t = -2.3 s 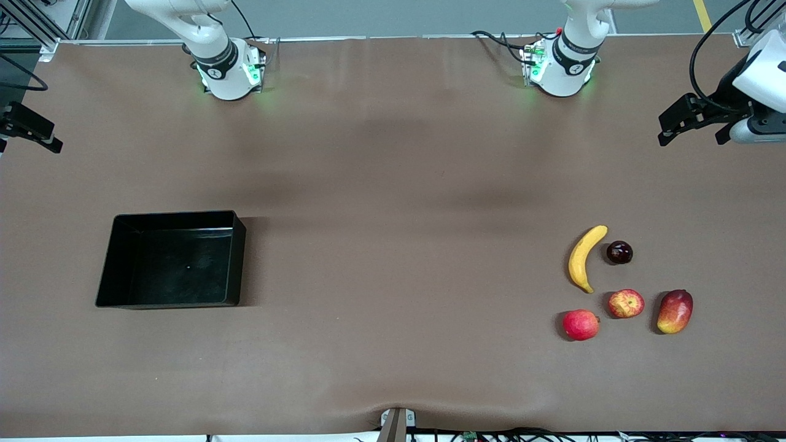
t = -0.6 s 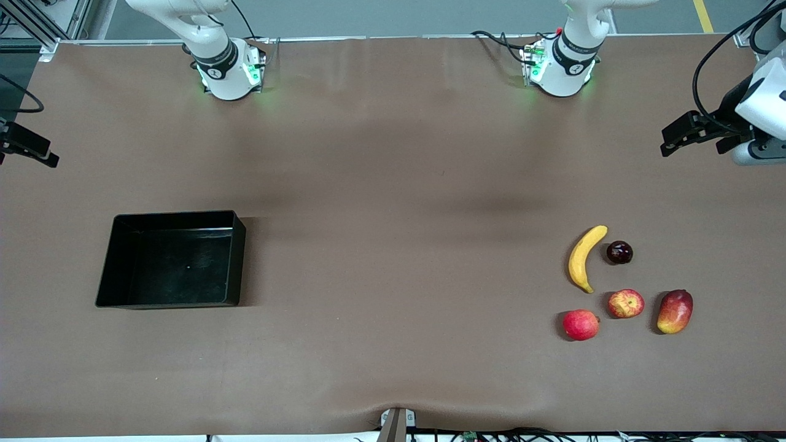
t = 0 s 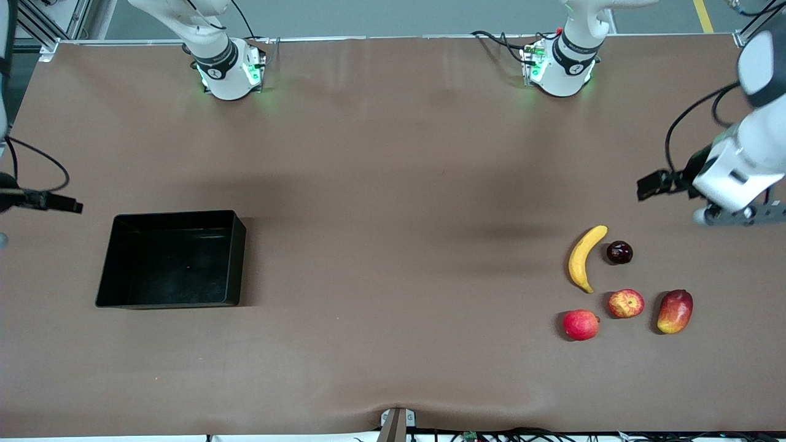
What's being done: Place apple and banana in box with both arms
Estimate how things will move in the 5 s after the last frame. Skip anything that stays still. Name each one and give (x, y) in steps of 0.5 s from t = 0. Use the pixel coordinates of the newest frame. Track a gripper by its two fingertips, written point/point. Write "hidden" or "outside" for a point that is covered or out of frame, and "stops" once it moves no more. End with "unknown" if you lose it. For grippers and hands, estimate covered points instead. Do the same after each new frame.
black box: (172, 259) (172, 259) (172, 259) (174, 255) (180, 248) (204, 241) (268, 241) (350, 243) (409, 240) (434, 241) (438, 243)
robot's left gripper: (640, 197)/(686, 195) (622, 256)/(661, 253) (631, 288)/(666, 282) (620, 309)/(653, 301) (610, 317)/(641, 310) (619, 317)/(651, 311) (624, 315)/(659, 313) (613, 311)/(643, 305) (615, 310)/(639, 305) (619, 301)/(643, 296) (587, 273)/(616, 272)
robot's right gripper: (37, 203)/(78, 208) (59, 242)/(98, 241) (81, 261)/(113, 259) (104, 264)/(114, 263) (114, 262)/(116, 262) (136, 252)/(138, 251) (203, 249)/(205, 249) (283, 242)/(285, 242) (351, 234)/(353, 234) (377, 236)/(381, 236) (344, 237)/(372, 242)

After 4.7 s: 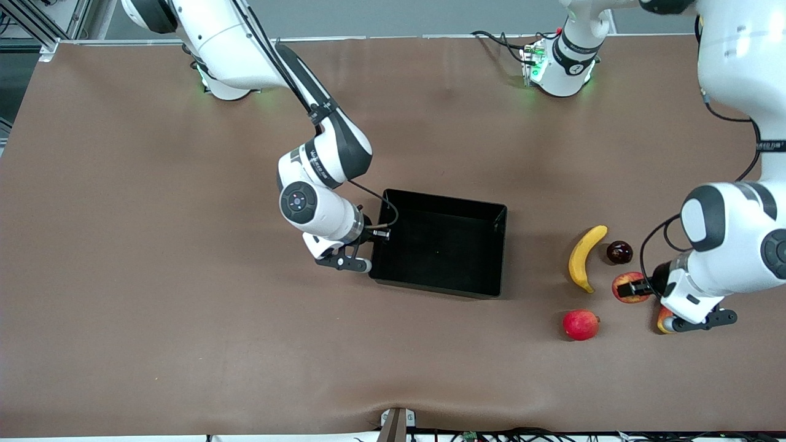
red-yellow apple: (631, 287) hidden hidden hidden hidden (465, 232) stops
robot's left gripper: (620, 294)/(646, 289) (551, 264)/(580, 264) (466, 247)/(493, 249) (455, 236)/(481, 238) (452, 235)/(476, 237) (449, 236)/(482, 238) (492, 240)/(530, 241) (556, 248)/(592, 259) (569, 250)/(601, 265) (564, 245)/(589, 257) (569, 248)/(580, 254)
robot's right gripper: (372, 238)/(384, 240) (308, 235)/(343, 243) (200, 225)/(237, 235) (73, 206)/(120, 207) (17, 168)/(66, 169) (15, 160)/(69, 159) (12, 152)/(66, 151) (15, 152)/(69, 151) stops

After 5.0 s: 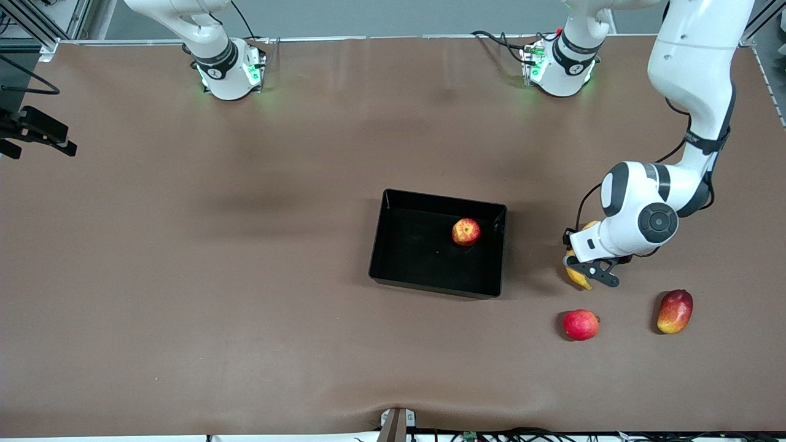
yellow banana: (581, 254) (564, 242) (508, 245) (452, 249) (423, 250) (417, 248) stops
robot's left gripper: (569, 247)/(580, 253) (549, 230)/(562, 236) (481, 236)/(495, 239) (425, 246)/(438, 248) (406, 245)/(418, 248) (402, 243)/(413, 246) (396, 247)/(421, 252) (455, 259)/(495, 260) (553, 271)/(595, 268) (667, 243)/(717, 240) (704, 193)/(758, 188)

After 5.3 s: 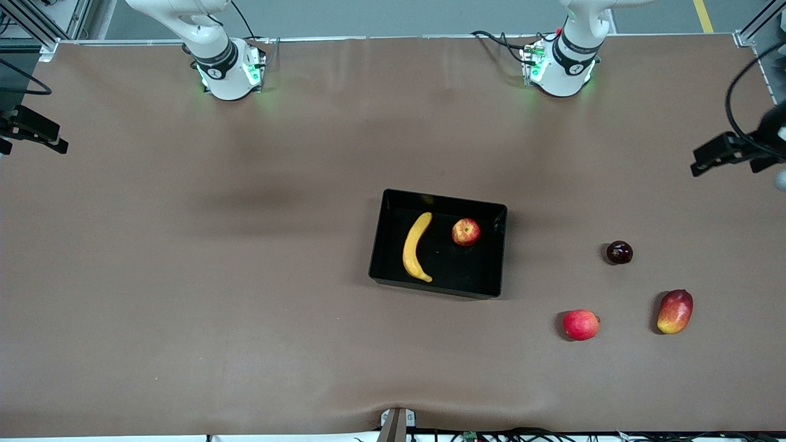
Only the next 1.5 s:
robot's left gripper: (693, 172)/(747, 169) (654, 148)/(706, 145) (665, 148)/(718, 146) (659, 145)/(711, 143)

